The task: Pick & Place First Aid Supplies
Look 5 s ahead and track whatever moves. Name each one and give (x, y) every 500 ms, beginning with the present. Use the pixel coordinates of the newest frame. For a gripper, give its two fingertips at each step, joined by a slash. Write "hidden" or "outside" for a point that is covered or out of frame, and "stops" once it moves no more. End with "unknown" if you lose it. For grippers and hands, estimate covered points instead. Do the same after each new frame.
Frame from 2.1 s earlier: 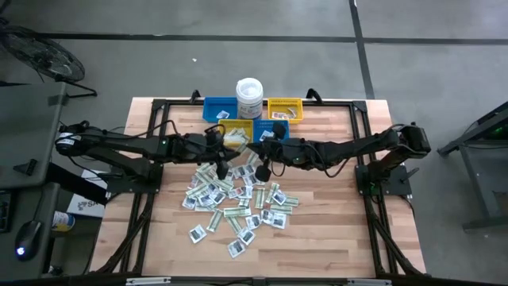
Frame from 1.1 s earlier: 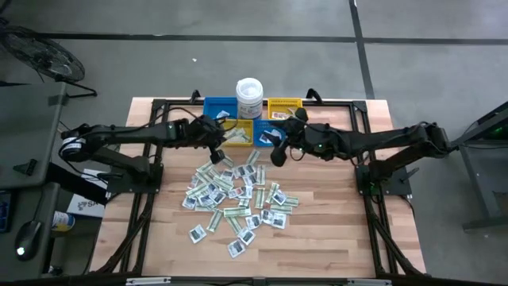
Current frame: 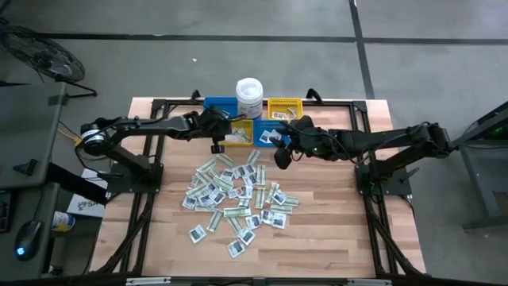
square white wipe packet: (279, 197) (279, 197) (279, 197) hidden hidden hidden hidden hidden (266, 173) (257, 155) (253, 144)
robot's left gripper: (228, 128)/(229, 132) (227, 129)/(228, 134) (230, 143)/(230, 148) (225, 158)/(225, 163) (224, 160)/(224, 165) (224, 160)/(224, 165) (224, 160)/(224, 165) (224, 160)/(224, 165) (235, 158)/(235, 163) (243, 151)/(243, 156) (246, 140)/(247, 145)
robot's right gripper: (270, 139)/(276, 132) (283, 166)/(288, 159) (281, 190)/(286, 183) (280, 198)/(284, 190) (279, 193)/(282, 186) (278, 195)/(281, 189) (279, 193)/(280, 191) (277, 190)/(277, 190) (266, 171)/(266, 171) (258, 148)/(258, 148) (254, 140)/(254, 140)

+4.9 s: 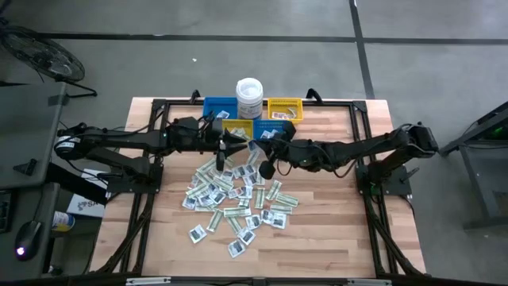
square white wipe packet: (253, 145) (251, 143) (249, 140) (246, 136) (243, 132) (236, 124) (227, 112) (217, 101) (219, 106) (221, 110) (221, 110)
robot's left gripper: (246, 140)/(247, 145) (248, 141)/(249, 145) (251, 142)/(251, 142) (251, 139)/(251, 139) (247, 128)/(247, 128) (234, 109)/(234, 109) (221, 104)/(221, 104) (218, 103)/(218, 103) (217, 106)/(218, 106) (218, 103)/(220, 103) (219, 103)/(222, 105)
robot's right gripper: (255, 141)/(255, 141) (252, 139)/(252, 139) (251, 140)/(251, 140) (253, 137)/(256, 129) (281, 118)/(287, 107) (291, 110)/(298, 99) (301, 96)/(311, 88) (301, 95)/(311, 87) (301, 95)/(311, 87) (300, 96)/(310, 88) (296, 103)/(304, 94)

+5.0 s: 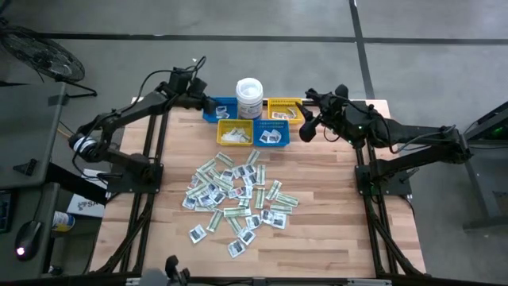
wrapped adhesive bandage: (287, 200) (287, 200) (287, 200) (287, 200) (287, 200) hidden hidden hidden hidden (283, 188) (279, 169)
robot's left gripper: (219, 103)/(222, 105) (212, 131)/(214, 133) (216, 145)/(219, 148) (220, 146)/(223, 150) (221, 146)/(223, 150) (221, 146)/(223, 150) (221, 146)/(223, 150) (220, 146)/(223, 150) (221, 146)/(223, 150) (222, 146)/(223, 151) (231, 144)/(233, 148)
robot's right gripper: (296, 103)/(304, 94) (293, 112)/(301, 102) (295, 159)/(297, 150) (297, 190)/(299, 183) (297, 197)/(304, 193) (296, 199)/(302, 197) (293, 203)/(299, 201) (294, 204)/(298, 202) (296, 202)/(297, 202) (293, 189)/(293, 189) (287, 168)/(287, 168)

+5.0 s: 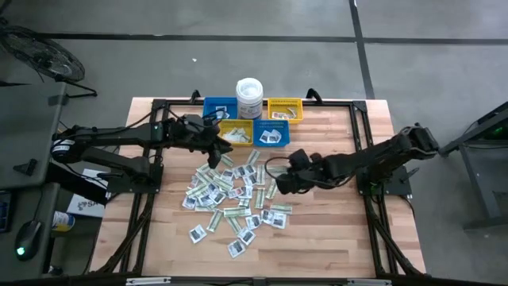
wrapped adhesive bandage: (279, 169) (266, 148) (261, 140) (260, 138) (258, 139) (256, 139) (253, 139) (247, 136) (240, 133) stops
robot's left gripper: (231, 144)/(233, 148) (243, 139)/(244, 143) (248, 143)/(249, 147) (250, 139)/(251, 146) (250, 134)/(252, 142) (250, 139)/(250, 140) (248, 140)/(248, 140) (233, 133)/(233, 133) (231, 134)/(231, 134) (230, 132)/(234, 135) (224, 129)/(229, 132)
robot's right gripper: (287, 168)/(287, 168) (275, 142)/(275, 142) (272, 137)/(272, 137) (272, 135)/(272, 135) (266, 135)/(266, 135) (265, 136)/(265, 136) (264, 137)/(269, 130) (278, 128)/(286, 118) (279, 130)/(287, 120) (280, 133)/(288, 124) (283, 143)/(290, 134)

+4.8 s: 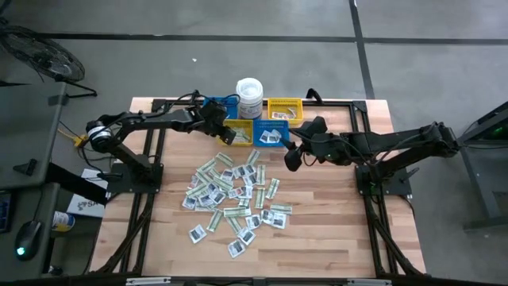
wrapped adhesive bandage: (272, 188) (272, 188) (272, 188) (272, 188) (272, 188) (270, 184) (267, 175) (267, 157) (266, 139) (260, 141) (257, 142)
robot's left gripper: (227, 130)/(232, 133) (223, 126)/(228, 130) (231, 126)/(235, 130) (236, 144)/(240, 149) (231, 145)/(235, 150) (228, 149)/(232, 154) (230, 150)/(234, 156) (240, 148)/(243, 153) (253, 146)/(254, 152) (255, 140)/(256, 146) (255, 139)/(256, 146)
robot's right gripper: (280, 139)/(288, 131) (283, 155)/(289, 146) (279, 179)/(284, 170) (276, 184)/(278, 175) (274, 187)/(276, 177) (275, 181)/(276, 179) (273, 175)/(273, 175) (273, 156)/(273, 156) (274, 138)/(274, 138) (269, 141)/(269, 141) (268, 142)/(268, 142)

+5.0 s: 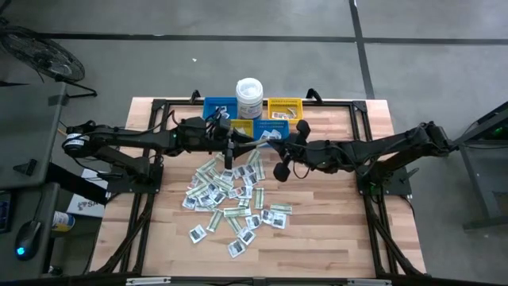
wrapped adhesive bandage: (257, 142) (257, 141) (256, 140) (249, 137) (237, 135) stops
robot's left gripper: (255, 139)/(256, 146) (256, 142)/(256, 143) (256, 143)/(256, 143) (242, 136)/(242, 136) (234, 131)/(234, 131) (232, 133)/(232, 133) (230, 132)/(232, 133) (227, 128)/(231, 131) (222, 122)/(226, 126) (220, 125)/(224, 128) (224, 140)/(227, 145)
robot's right gripper: (268, 142)/(268, 142) (267, 141)/(267, 141) (267, 142)/(270, 136) (280, 128)/(289, 117) (280, 130)/(289, 119) (281, 129)/(289, 118) (281, 129)/(289, 118) (281, 134)/(289, 124) (280, 142)/(288, 131) (266, 167)/(269, 155) (265, 181)/(264, 170)

